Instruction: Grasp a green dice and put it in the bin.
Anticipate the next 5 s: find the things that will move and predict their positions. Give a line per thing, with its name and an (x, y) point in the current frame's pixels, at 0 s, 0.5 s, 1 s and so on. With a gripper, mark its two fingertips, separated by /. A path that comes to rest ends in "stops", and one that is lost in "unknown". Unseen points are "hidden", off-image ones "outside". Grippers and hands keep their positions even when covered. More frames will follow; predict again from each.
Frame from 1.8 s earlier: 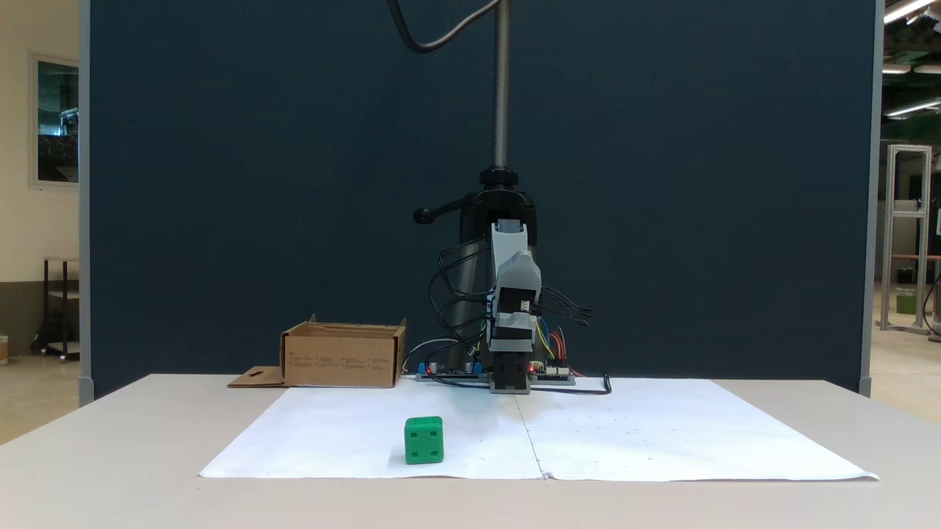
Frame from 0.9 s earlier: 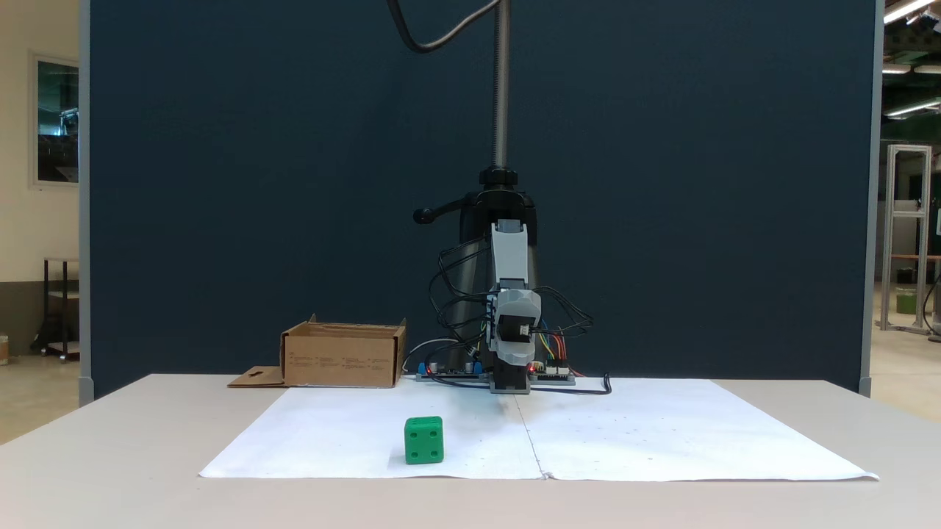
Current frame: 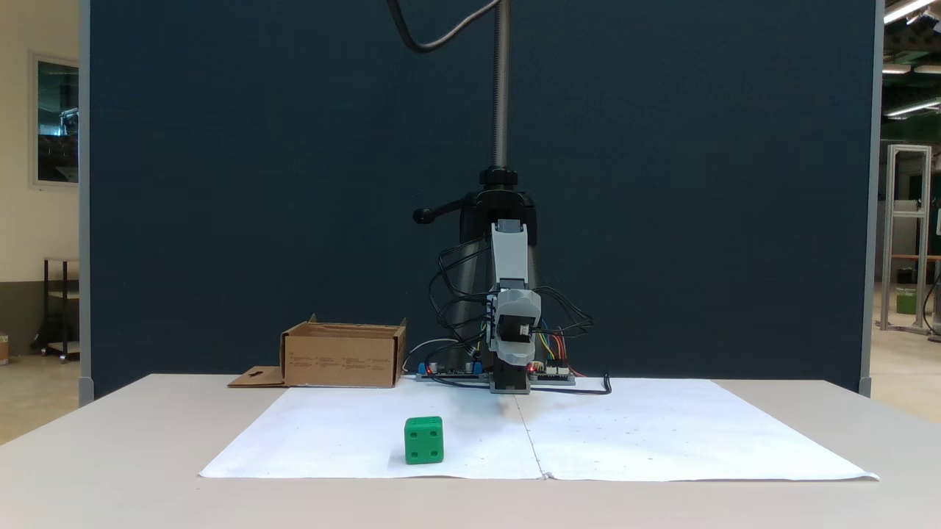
gripper: (521, 235)/(527, 279) (522, 236)/(527, 279) (522, 258)/(527, 304) (538, 209)/(541, 259) (524, 261)/(523, 298) (444, 268)/(456, 308) (365, 319)/(396, 351) (339, 356)/(383, 381) (333, 368)/(377, 396) (351, 387)/(396, 412) (353, 407)/(399, 428)

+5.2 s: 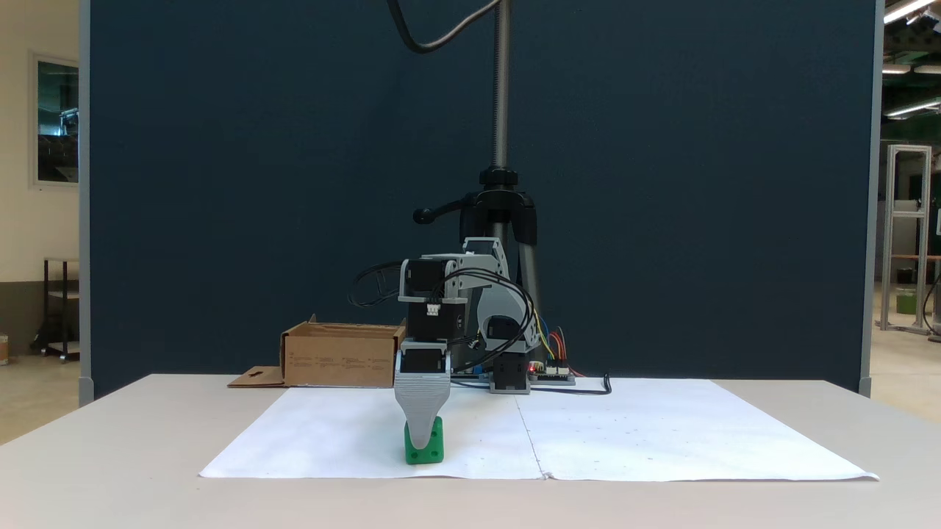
green dice: (423, 439) (423, 439) (423, 439) (419, 429) (391, 364) (341, 256) (328, 267) (338, 301) (337, 320) hidden hidden
gripper: (354, 415)/(400, 435) (352, 428)/(399, 448) (353, 432)/(396, 451) (370, 444)/(394, 455) (314, 309)/(333, 332) (269, 196)/(281, 219) (270, 209)/(281, 227) (285, 289)/(299, 301) (274, 298)/(296, 317) (258, 268)/(280, 294) (266, 171)/(280, 212)

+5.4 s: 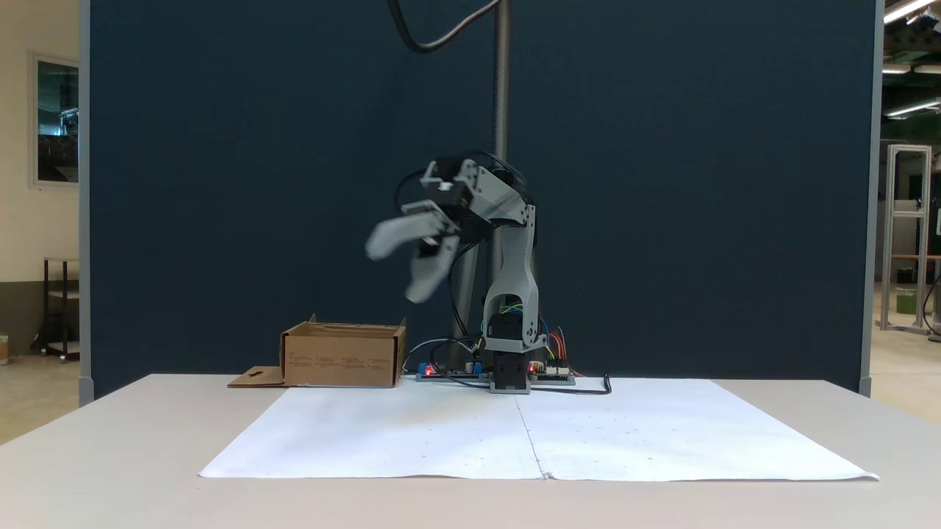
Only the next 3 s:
gripper: (369, 181)/(377, 232) (520, 315)/(517, 353) (522, 295)/(519, 340) (529, 285)/(527, 332) (526, 244)/(526, 289) (522, 217)/(522, 256) (517, 203)/(517, 237)

